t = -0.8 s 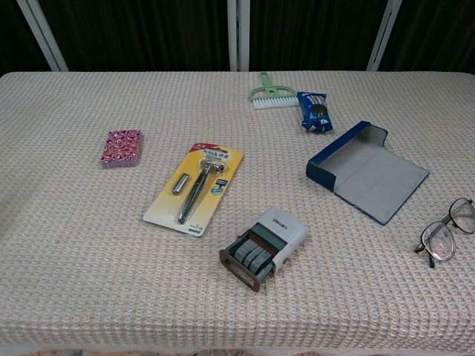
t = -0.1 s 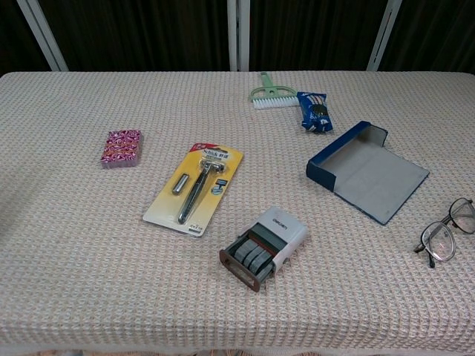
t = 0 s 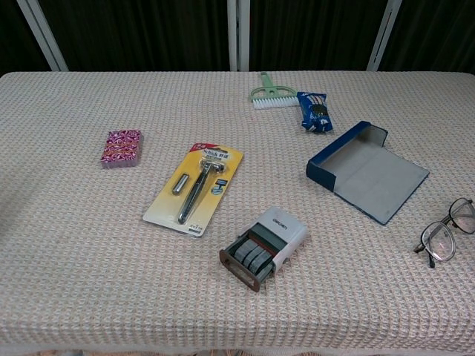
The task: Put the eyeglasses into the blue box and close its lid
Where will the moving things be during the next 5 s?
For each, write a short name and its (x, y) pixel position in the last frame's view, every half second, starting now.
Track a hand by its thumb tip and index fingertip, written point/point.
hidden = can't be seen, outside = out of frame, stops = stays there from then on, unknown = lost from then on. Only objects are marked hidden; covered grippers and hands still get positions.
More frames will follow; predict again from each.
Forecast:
black-rimmed eyeglasses: (448, 231) (448, 231) (447, 231) (446, 231) (444, 231) (440, 228) (426, 203) (388, 167) (358, 156) (354, 156) (353, 159)
right robot hand: outside outside (456, 230)/(404, 190) (451, 232)/(421, 208) (446, 227)/(431, 217) (440, 221)/(434, 219) (430, 198)/(427, 196) (392, 162)/(389, 160) (363, 153)/(360, 150) (357, 154)/(350, 153) (390, 170)/(354, 134)

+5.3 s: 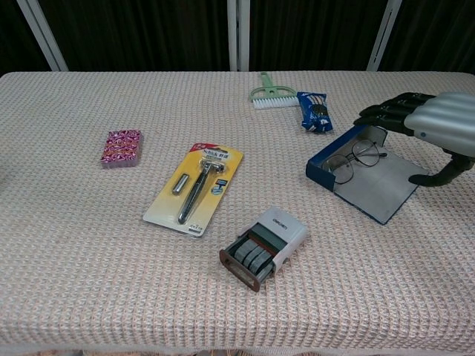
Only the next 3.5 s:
black-rimmed eyeglasses: (353, 161) (353, 161) (352, 161) (336, 154) (343, 156) (375, 169) (405, 189) hidden
blue box with lid: (365, 171) (365, 171) (364, 171) (349, 158) (350, 157) (382, 170) (406, 185) (385, 184)
right robot hand: (410, 179)/(357, 122) (423, 208)/(362, 148) (403, 204)/(353, 159) (379, 187)/(355, 173) (377, 169)/(369, 170) (415, 165)/(406, 166) (422, 171)/(409, 162) (397, 175)/(373, 157)

